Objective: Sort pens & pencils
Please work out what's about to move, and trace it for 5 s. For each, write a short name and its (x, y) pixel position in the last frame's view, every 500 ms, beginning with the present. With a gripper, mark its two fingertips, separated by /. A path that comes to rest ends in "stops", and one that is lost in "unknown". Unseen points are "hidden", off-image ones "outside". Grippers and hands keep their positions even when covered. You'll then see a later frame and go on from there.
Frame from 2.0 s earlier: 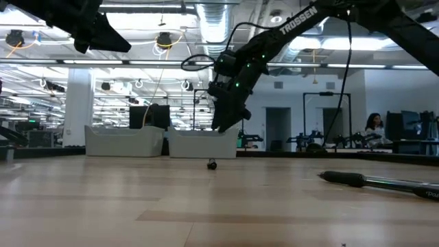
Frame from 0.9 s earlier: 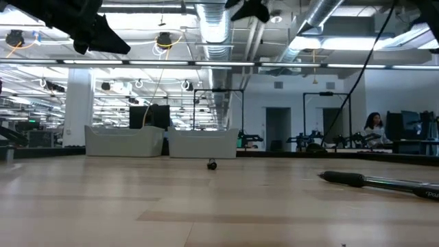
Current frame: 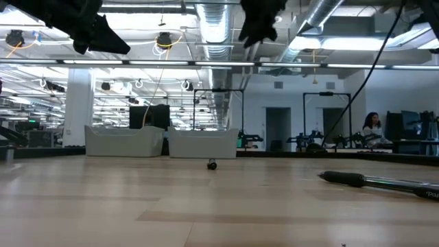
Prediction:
robot's left gripper: (128, 52)/(130, 50) (127, 54)/(129, 53) (128, 54)/(129, 53) (128, 54)/(129, 53) (127, 56)/(128, 56) (127, 56)/(127, 56) (126, 57)/(127, 57) (126, 57)/(127, 57) (123, 63)/(123, 63) stops
robot's right gripper: (238, 41)/(243, 49) (232, 82)/(236, 89) (228, 83)/(233, 89) (223, 78)/(230, 87) (214, 101)/(226, 111) (211, 122)/(225, 130) (203, 118)/(219, 127) (195, 115)/(215, 123) (192, 113)/(218, 125) (199, 116)/(229, 127) (197, 126)/(232, 138)

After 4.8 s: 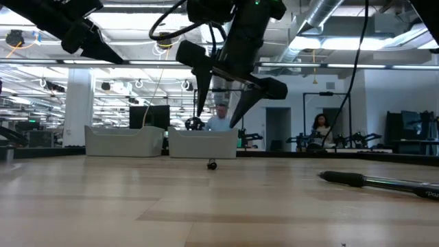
robot's right gripper: (196, 113)/(229, 126) (195, 141)/(232, 152) (196, 159)/(234, 168) (205, 167)/(243, 173) (199, 167)/(237, 173) (200, 166)/(237, 173) (198, 165)/(234, 171) (199, 165)/(235, 171) (201, 165)/(236, 171) (202, 166)/(237, 171) (207, 167)/(236, 172)

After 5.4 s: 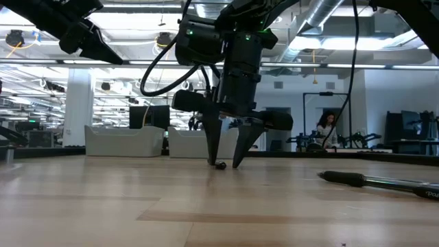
black pen: (217, 164) (221, 164) (224, 163) (224, 163) (224, 163) (224, 163) (224, 163) (224, 163) (224, 163) (221, 161) (212, 149)
robot's right gripper: (211, 168)/(234, 171) (218, 169)/(234, 171) (222, 170)/(233, 171) (227, 180)/(239, 180) (227, 179)/(238, 180) (225, 179)/(238, 180) (218, 178)/(237, 180) (226, 179)/(239, 180) (228, 177)/(238, 177) (222, 167)/(231, 168) (213, 143)/(221, 144)

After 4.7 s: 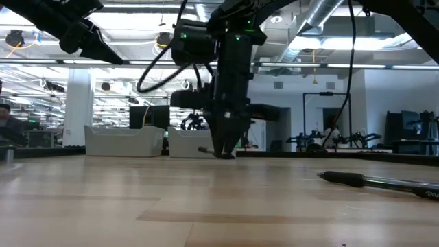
black pen: (216, 153) (209, 145) (224, 161) stops
robot's right gripper: (216, 155)/(224, 156) (208, 129)/(215, 130) (206, 107)/(212, 109) (208, 107)/(215, 109) (208, 107)/(225, 110) (219, 104)/(239, 101) (217, 125)/(240, 124) (220, 155)/(243, 153) (216, 165)/(239, 166) (225, 167)/(237, 167) (228, 167)/(235, 167)

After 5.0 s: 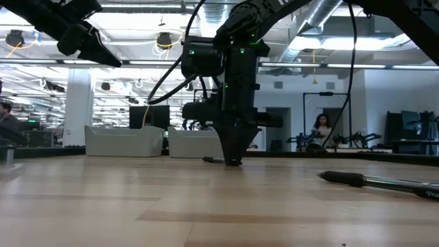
black pen: (222, 161) (222, 161) (209, 154) (211, 136) (212, 117) (213, 105) (213, 113) (213, 121) (213, 128) hidden hidden
robot's right gripper: (228, 167)/(235, 167) (228, 168)/(235, 168) (213, 155)/(221, 156) (192, 115)/(199, 118) (210, 101)/(214, 102) (223, 105)/(225, 106) (218, 109)/(220, 109) (221, 124)/(223, 124) (223, 130)/(226, 130) (220, 129)/(223, 128) (220, 120)/(225, 121)

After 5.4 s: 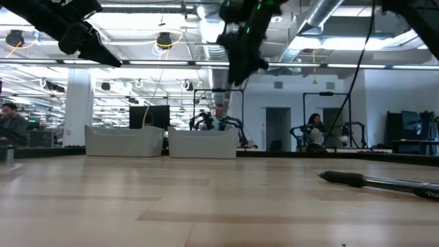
black pen: (389, 185) (389, 185) (389, 185) (389, 185) (389, 185) (389, 185) (393, 185) (400, 187) stops
robot's left gripper: (121, 65)/(121, 66) (121, 65)/(121, 66) (121, 66)/(121, 66) (123, 72)/(122, 73) (126, 80)/(125, 81) (129, 77)/(128, 78) (131, 63)/(130, 63) stops
robot's right gripper: (228, 83)/(235, 86) (246, 24)/(254, 32) (284, 11)/(296, 20) (335, 54)/(360, 59) (362, 66)/(397, 84) (395, 79)/(433, 99) outside outside (434, 223)/outside (427, 224)/outside (404, 219)/outside

